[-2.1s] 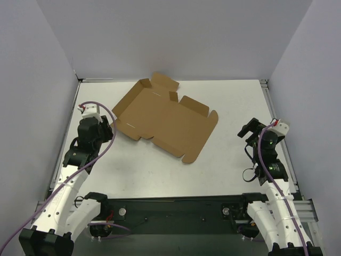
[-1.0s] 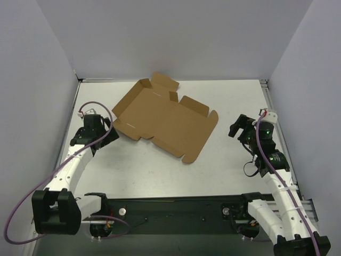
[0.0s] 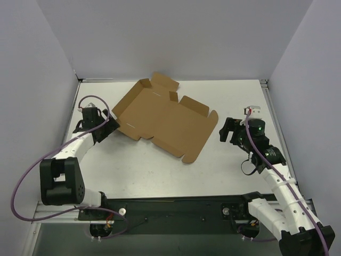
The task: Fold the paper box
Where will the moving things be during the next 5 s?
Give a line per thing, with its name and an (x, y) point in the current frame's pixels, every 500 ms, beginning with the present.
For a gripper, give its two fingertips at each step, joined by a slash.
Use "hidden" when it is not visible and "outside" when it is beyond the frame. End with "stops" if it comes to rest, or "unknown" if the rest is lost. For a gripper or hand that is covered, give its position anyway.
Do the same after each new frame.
brown cardboard box: (165, 118) (166, 119) (169, 124) (174, 134) (179, 142) (184, 147) (184, 149) (185, 136) (189, 136) (195, 142) (197, 146)
robot's left gripper: (107, 135)/(119, 125) (113, 133)/(119, 127) (119, 124)/(120, 123) (129, 111)/(129, 111) (133, 111)/(134, 112) (138, 115)/(139, 116) (139, 117)/(140, 118) (135, 116)/(135, 116) (128, 111)/(137, 119) (144, 118)/(154, 131) (147, 122)/(157, 135)
robot's right gripper: (221, 131)/(237, 132) (216, 131)/(232, 131) (205, 133)/(221, 129) (190, 126)/(204, 114) (187, 106)/(204, 101) (189, 106)/(198, 115) (193, 96)/(197, 108) (189, 94)/(189, 95) (181, 104)/(182, 105) (184, 111)/(184, 111) (184, 114)/(184, 114)

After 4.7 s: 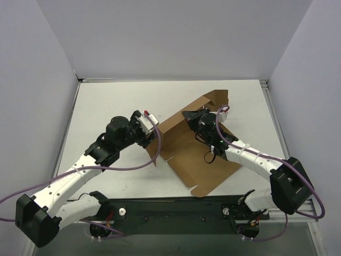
robot's left gripper: (145, 121)/(156, 134) (149, 123)/(159, 136) (157, 128)/(160, 131) (160, 128)/(160, 128) (155, 124)/(155, 124) (154, 124)/(154, 124) (153, 124)/(153, 124) (153, 125)/(153, 125) (153, 125)/(153, 125) (155, 127)/(155, 127) (155, 128)/(155, 128)
robot's right gripper: (183, 112)/(183, 112) (185, 114)/(185, 114) (186, 115)/(186, 115) (186, 127)/(193, 132) (164, 156)/(175, 151) (152, 158)/(162, 151) (157, 152)/(163, 149) (164, 145)/(165, 145) (171, 147)/(179, 147) (186, 125)/(194, 133) (182, 118)/(186, 127)

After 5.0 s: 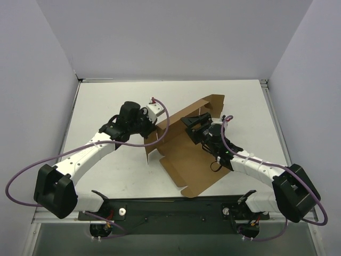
brown cardboard box: (194, 146) (194, 146) (193, 146) (193, 146) (190, 146) (194, 149) (197, 152) (201, 150) stops
robot's left gripper: (156, 128)/(156, 128) (156, 128)/(156, 128) (155, 127)/(155, 127) (155, 126)/(155, 126) (154, 125)/(154, 125) (154, 125)/(154, 125) (158, 125)/(158, 125) (163, 127)/(163, 127) (165, 129)/(165, 129) stops
robot's right gripper: (182, 119)/(186, 128) (184, 113)/(187, 122) (180, 125)/(185, 130) (172, 164)/(173, 164) (164, 167)/(164, 167) (164, 167)/(164, 167) (164, 167)/(164, 167) (165, 168)/(171, 168) (184, 149)/(197, 152) (194, 122)/(203, 130) (195, 120)/(198, 124)

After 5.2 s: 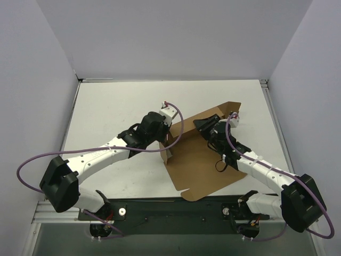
brown cardboard box: (204, 151) (207, 151) (207, 152) (207, 152) (209, 153) (212, 155) (213, 156) (213, 156) (213, 156) (213, 157) (211, 159)
robot's left gripper: (166, 130)/(166, 130) (162, 131)/(169, 138) (153, 125)/(167, 136) (140, 138)/(155, 141) (160, 146)/(171, 153) (165, 143)/(174, 149) (167, 140)/(176, 146) (169, 131)/(176, 136) (175, 136)/(182, 141) (173, 140)/(182, 145) (171, 145)/(181, 149)
robot's right gripper: (195, 121)/(198, 124) (198, 119)/(198, 120) (199, 120)/(200, 120) (200, 119)/(200, 120) (201, 119)/(201, 120) (202, 119)/(203, 120) (204, 119)/(204, 119) (203, 119)/(203, 120) (202, 120)/(202, 120) (200, 121)/(200, 121) (203, 127)/(203, 127)

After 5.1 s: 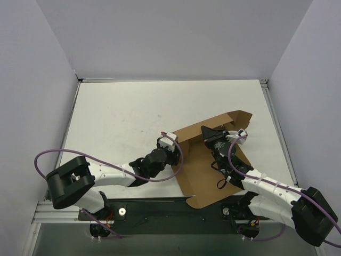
brown cardboard box: (210, 159) (210, 159) (209, 159) (209, 159) (206, 159) (200, 160) (198, 163) (196, 167) (195, 168) (194, 167) (193, 165)
robot's left gripper: (171, 145)/(181, 149) (172, 143)/(182, 147) (173, 139)/(182, 142) (177, 135)/(181, 137) (176, 133)/(180, 134) (169, 131)/(172, 131) (166, 133)/(169, 134) (168, 134)/(171, 136) (168, 134)/(174, 137) (166, 138)/(174, 143) (170, 133)/(177, 138)
robot's right gripper: (203, 127)/(203, 128) (204, 128)/(204, 129) (206, 128)/(206, 129) (208, 129)/(208, 129) (204, 130)/(211, 136) (211, 139)/(222, 144) (221, 145)/(235, 150) (221, 141)/(233, 144) (227, 142)/(228, 142) stops

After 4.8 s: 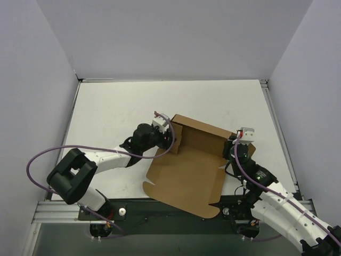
brown cardboard box: (193, 166) (192, 163) (191, 162) (187, 159) (185, 159) (184, 159) (184, 159) (184, 160) (179, 168) (175, 172) (173, 173)
robot's left gripper: (168, 133)/(176, 138) (170, 130)/(178, 136) (172, 128)/(179, 134) (171, 124)/(180, 132) (170, 123)/(178, 130) (171, 125)/(174, 128) (169, 127)/(173, 129) (166, 131)/(170, 132) (157, 139)/(171, 148) (150, 138)/(163, 149) (144, 140)/(157, 149)
robot's right gripper: (226, 142)/(227, 142) (224, 143)/(225, 143) (223, 143)/(224, 143) (220, 143)/(221, 143) (216, 145)/(217, 145) (215, 146)/(215, 146) (214, 145)/(215, 145) (214, 145)/(215, 144) (210, 147)/(211, 146) (206, 150)/(206, 150) (204, 150)/(204, 150)

